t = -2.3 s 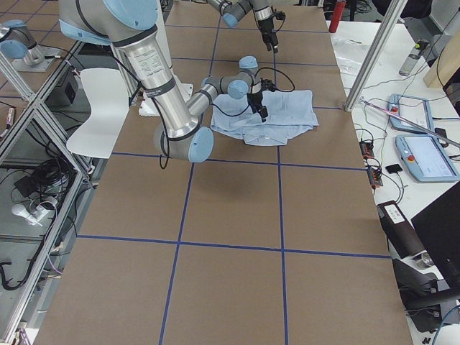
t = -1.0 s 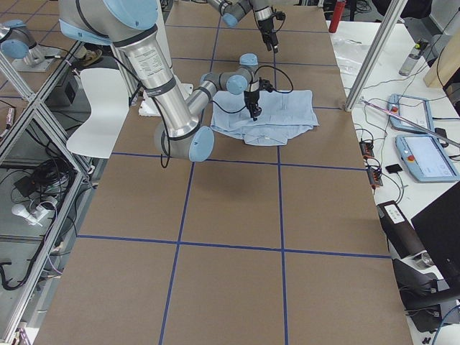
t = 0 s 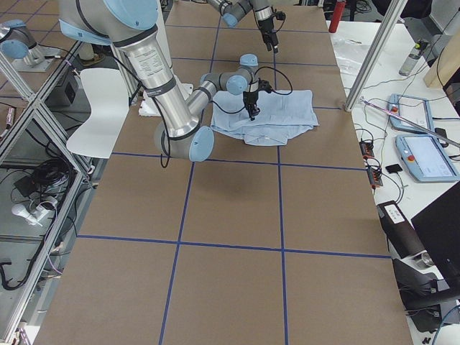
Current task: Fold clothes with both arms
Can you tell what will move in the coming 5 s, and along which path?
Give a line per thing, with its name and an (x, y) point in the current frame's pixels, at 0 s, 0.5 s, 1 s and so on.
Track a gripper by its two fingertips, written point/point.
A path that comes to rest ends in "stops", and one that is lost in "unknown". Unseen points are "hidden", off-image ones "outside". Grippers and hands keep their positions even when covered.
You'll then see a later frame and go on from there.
robot's left gripper: (270, 51)/(276, 54) (270, 51)/(276, 54) (270, 51)/(276, 54) (270, 52)/(276, 54) (270, 53)/(275, 55) (257, 63)/(263, 65) (244, 70)/(251, 72) (230, 79)/(238, 83) (221, 84)/(229, 89) (214, 87)/(222, 93) (214, 88)/(222, 94)
robot's right gripper: (251, 119)/(253, 120) (252, 119)/(252, 119) (253, 134)/(253, 134) (251, 136)/(254, 139) (253, 121)/(259, 132) (249, 109)/(254, 122) (246, 103)/(250, 117) (246, 102)/(248, 117) (244, 100)/(246, 114) stops

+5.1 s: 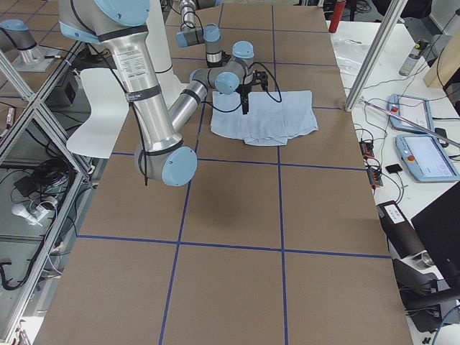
robot's right gripper: (243, 99)/(245, 114) (243, 99)/(245, 113) (243, 99)/(245, 114) (243, 99)/(245, 113) (243, 100)/(245, 114) (243, 101)/(245, 115) (243, 100)/(245, 114) (239, 100)/(237, 114) (229, 105)/(222, 116) (225, 113)/(215, 122) (222, 115)/(213, 124)

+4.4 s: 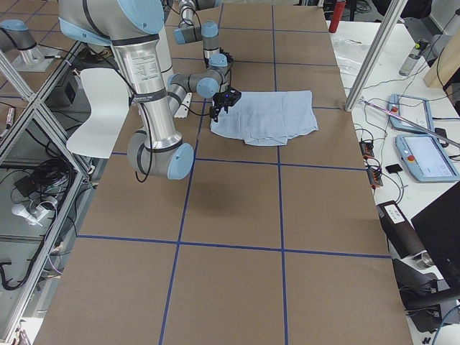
light blue shirt: (264, 116) (264, 116) (264, 116) (264, 116) (264, 116) (264, 116) (264, 116) (264, 116) (260, 115) (255, 114) (249, 113)
robot's left gripper: (215, 92)/(215, 92) (215, 91)/(215, 91) (215, 91)/(215, 91) (215, 91)/(215, 91) (215, 91)/(215, 91) (215, 91)/(215, 91) (215, 91)/(215, 91) (215, 91)/(215, 91) (215, 91)/(215, 91) (214, 87)/(214, 87) (207, 78)/(207, 78)
robot's right gripper: (226, 112)/(216, 122) (222, 114)/(213, 124) (221, 117)/(211, 126) (219, 119)/(210, 128) (219, 120)/(211, 128) (218, 121)/(210, 128) (216, 122)/(212, 126) (214, 124)/(214, 125) (215, 123)/(215, 123) (214, 116)/(213, 117) (204, 107)/(204, 107)

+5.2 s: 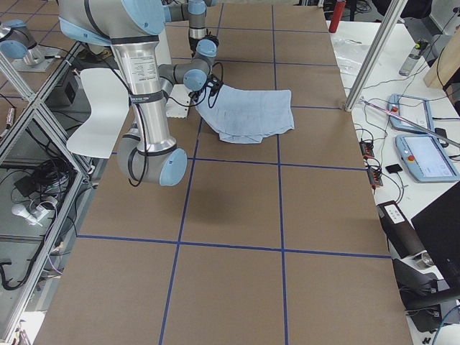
robot's left gripper: (199, 75)/(199, 75) (187, 65)/(187, 65) (213, 61)/(213, 61) (246, 70)/(246, 70) (257, 75)/(257, 75) (267, 80)/(267, 80) (269, 81)/(269, 82) (267, 77)/(273, 80) (268, 73)/(274, 76) stops
robot's right gripper: (196, 101)/(196, 101) (192, 96)/(191, 96) (214, 97)/(213, 98) (239, 98)/(239, 98) (259, 104)/(259, 105) (266, 110)/(266, 110) (268, 111)/(267, 112) (272, 104)/(267, 114) (258, 103)/(253, 114) (247, 100)/(243, 111) (250, 104)/(248, 115)

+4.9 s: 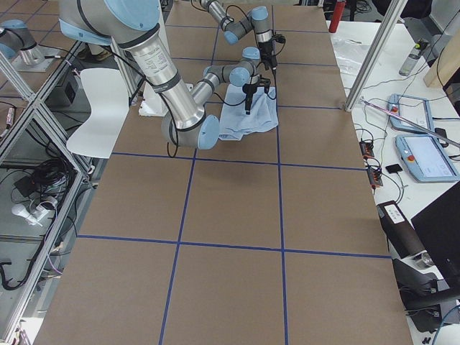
robot's left gripper: (267, 71)/(274, 74) (267, 71)/(274, 74) (267, 71)/(274, 74) (267, 69)/(273, 72) (269, 47)/(272, 51) (274, 12)/(273, 18) outside/(266, 0) outside outside/(260, 2) outside outside
robot's right gripper: (250, 104)/(248, 114) (258, 108)/(258, 118) (270, 112)/(270, 122) (282, 106)/(283, 117) (297, 111)/(300, 124) (300, 143)/(307, 159) (280, 186)/(286, 207) (267, 209)/(270, 232) (265, 214)/(265, 237) (261, 203)/(257, 227) (252, 202)/(246, 225)

